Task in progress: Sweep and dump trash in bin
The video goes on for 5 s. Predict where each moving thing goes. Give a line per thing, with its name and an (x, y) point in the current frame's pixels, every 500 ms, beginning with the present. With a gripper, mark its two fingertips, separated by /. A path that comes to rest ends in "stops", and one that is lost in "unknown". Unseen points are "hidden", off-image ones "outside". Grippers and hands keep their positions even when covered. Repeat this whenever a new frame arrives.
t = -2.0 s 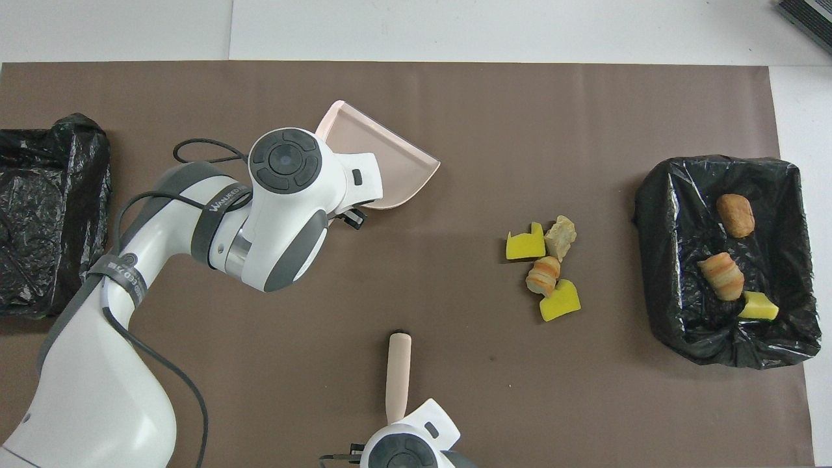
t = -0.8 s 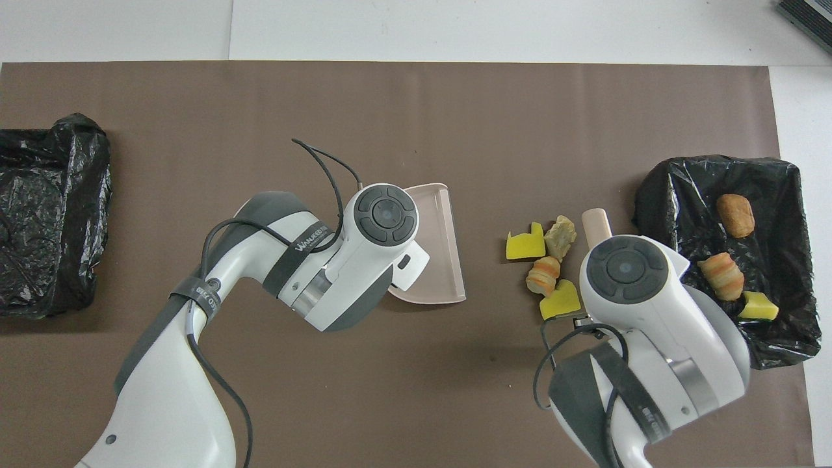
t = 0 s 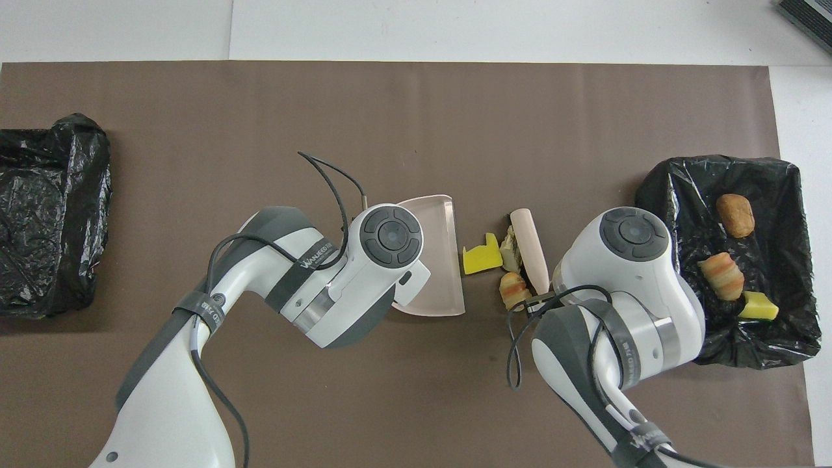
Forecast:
pink dustpan: (400, 261) (399, 264) (393, 264) (385, 269) (373, 276) (369, 289) (367, 289) (366, 279) (341, 252) (210, 215) (63, 183)
pink hand brush: (539, 283) (491, 301) (547, 304) (615, 325) (600, 344) (519, 366) (463, 375) (444, 371) (483, 371) (460, 387) (419, 404)
yellow sponge piece: (482, 256) (420, 290) hidden hidden hidden hidden hidden hidden (328, 233) (206, 207) (86, 182)
yellow sponge piece: hidden hidden (546, 294) (546, 294) (546, 294) (478, 303) (420, 302) (392, 292) (373, 270) (244, 240) (86, 214)
beige ginger-like piece: (511, 251) (445, 278) (420, 290) (415, 295) (407, 301) (400, 321) hidden hidden (333, 252) (210, 231) (90, 209)
small striped croissant: (514, 290) (485, 315) (487, 315) (487, 315) (487, 315) (459, 328) (428, 330) (406, 319) (372, 293) (242, 263) (89, 239)
robot's left gripper: (359, 269)/(358, 252) (352, 271)/(350, 254) (349, 271)/(348, 255) (339, 279)/(338, 263) (329, 295)/(326, 278) (325, 306)/(322, 290) (322, 309)/(320, 292) (323, 296)/(320, 279) (298, 267)/(296, 250) (192, 229)/(188, 211) outside
robot's right gripper: (547, 317)/(534, 321) (480, 344)/(468, 346) (577, 342)/(563, 344) (640, 372)/(624, 373) (607, 391)/(592, 393) (527, 409)/(514, 412) (451, 419)/(438, 420) (440, 414)/(427, 414) (508, 412)/(492, 412) (478, 445)/(461, 444) (425, 450)/(410, 449)

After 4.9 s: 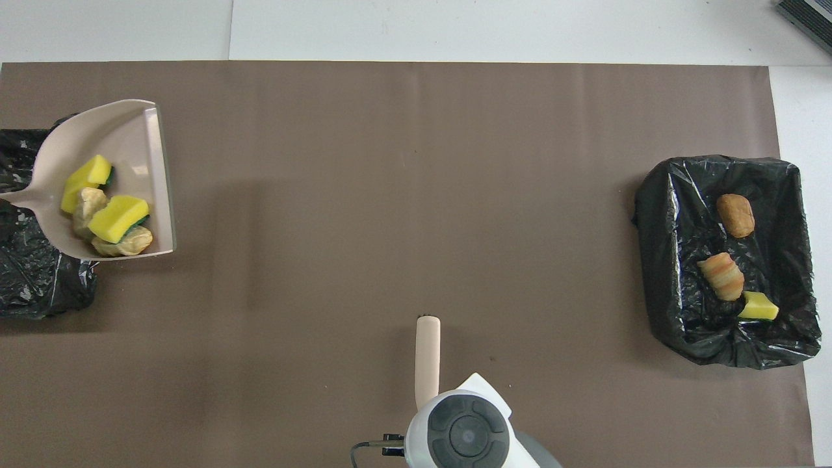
pink dustpan: (87, 186) (4, 175) hidden hidden hidden hidden hidden hidden (100, 177) (265, 204) (294, 206)
pink hand brush: (425, 403) (403, 407) (400, 404) (402, 399) stops
yellow sponge piece: (120, 217) (3, 205) hidden hidden (17, 249) (39, 233) (39, 231) (40, 230) hidden (40, 230) (40, 230)
beige ginger-like piece: (90, 209) hidden hidden hidden hidden (16, 265) (19, 263) (18, 259) hidden (18, 259) (18, 259)
small striped croissant: (123, 241) (4, 234) hidden hidden hidden hidden (3, 268) (29, 287) (29, 287) hidden hidden
robot's left gripper: (32, 210)/(29, 190) outside outside outside outside outside outside outside (10, 182)/(8, 159) (207, 230)/(197, 213) (317, 231)/(301, 222)
robot's right gripper: (436, 448)/(420, 448) (410, 448)/(396, 447) (411, 445)/(396, 446) (413, 441)/(399, 442) (420, 431)/(390, 432) (429, 408)/(377, 406) (451, 392)/(395, 387) (553, 350)/(491, 339) (716, 296)/(646, 289) (814, 243)/(741, 244) (815, 238)/(741, 237)

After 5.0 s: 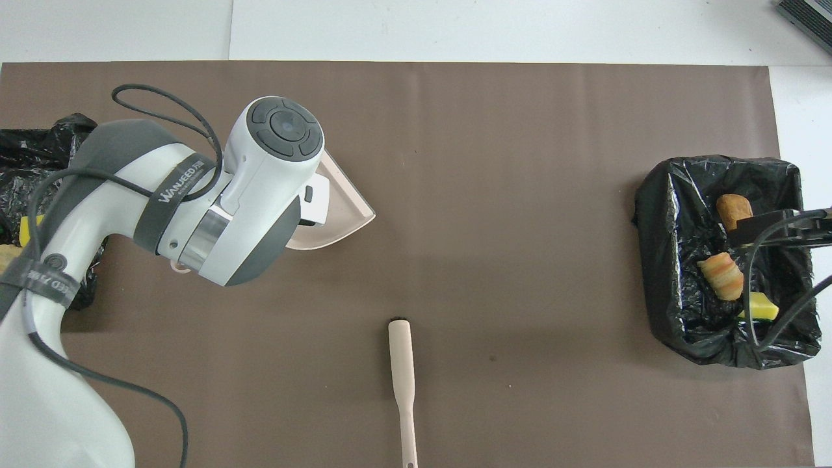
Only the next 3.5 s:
pink dustpan: (294, 205) (381, 187) (397, 185) stops
robot's left gripper: (320, 231)/(304, 222) (385, 225)/(369, 222) (406, 222)/(389, 222) (416, 218)/(376, 217) (319, 206)/(262, 199) (180, 223)/(114, 213) (90, 230)/(13, 217) (75, 234)/outside
robot's right gripper: (815, 239)/(742, 237) (817, 254)/(743, 254) (816, 255)/(742, 254) (816, 255)/(742, 254) (829, 247)/(753, 248) stops

